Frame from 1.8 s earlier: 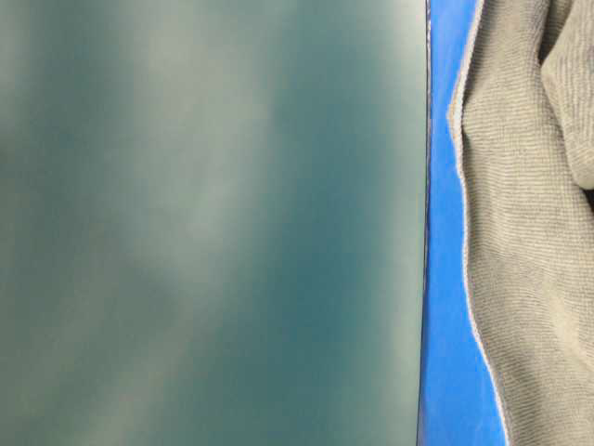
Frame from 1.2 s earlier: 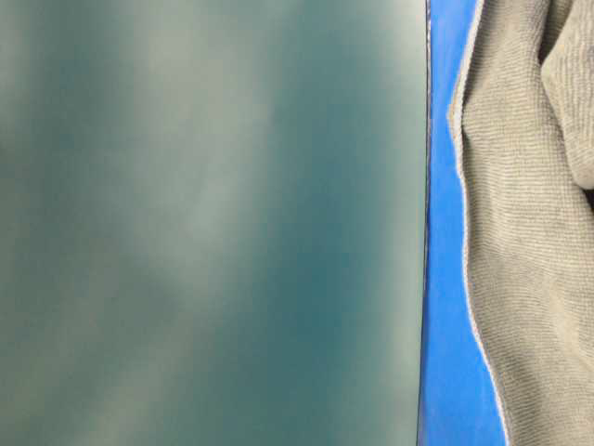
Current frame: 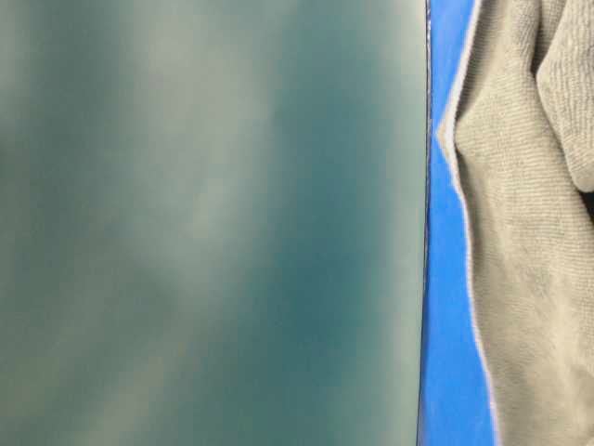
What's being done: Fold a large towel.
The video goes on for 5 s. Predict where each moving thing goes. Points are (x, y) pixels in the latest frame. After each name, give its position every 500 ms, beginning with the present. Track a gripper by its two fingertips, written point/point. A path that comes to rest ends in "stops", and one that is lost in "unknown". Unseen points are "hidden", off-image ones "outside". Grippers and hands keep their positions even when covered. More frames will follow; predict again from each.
large grey-beige towel: (540, 218) (428, 218) (337, 220) (257, 223) (244, 227) (289, 226) (345, 224) (397, 223) (448, 223) (508, 223) (536, 223)

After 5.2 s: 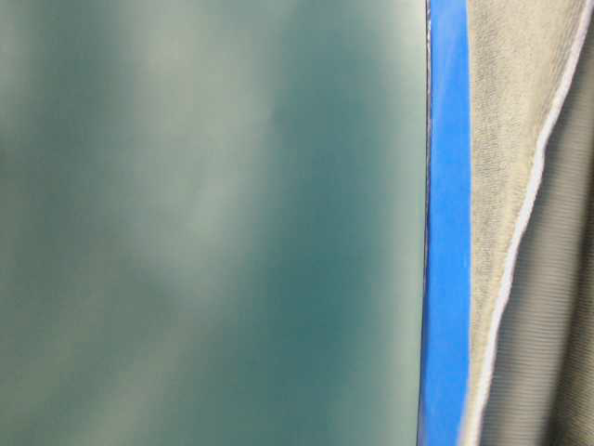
large grey-beige towel: (536, 223) (536, 223) (536, 223) (533, 222) (500, 228) (427, 246) (355, 263) (318, 199) (317, 56) (315, 102) (408, 215)
left gripper: outside outside (482, 427)/(459, 423) (498, 427)/(491, 423) (427, 419)/(421, 416) (289, 381)/(282, 377) (150, 342)/(143, 339) (103, 202)/(93, 198) (158, 23)/(144, 19) outside outside
right gripper: outside outside outside outside outside outside outside (168, 136)/(173, 130) (158, 125)/(164, 119) (218, 90)/(224, 84) (311, 190)/(317, 183)

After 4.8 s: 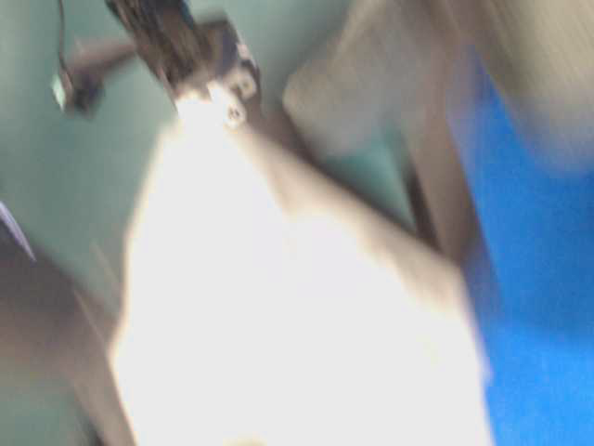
large grey-beige towel: (343, 242) (510, 172) (529, 181) (529, 193) (529, 193) (529, 193) (501, 195) (465, 197) (453, 195) (499, 197) (552, 200)
left gripper: outside (590, 311)/(577, 305) (592, 260)/(491, 260) (243, 352)/(230, 341) (339, 325)/(331, 315) (439, 296)/(434, 288) (400, 289)/(397, 281) (322, 287)/(318, 280) (345, 333)/(339, 325) (468, 361)/(463, 352) (592, 379)/(588, 371)
right gripper: (306, 165)/(313, 159) (317, 229)/(323, 222) (321, 250)/(327, 244) (282, 173)/(286, 167) (360, 141)/(365, 134) (440, 109)/(444, 101) (394, 103)/(399, 94) (313, 103)/(317, 95) (312, 48)/(318, 40) outside outside

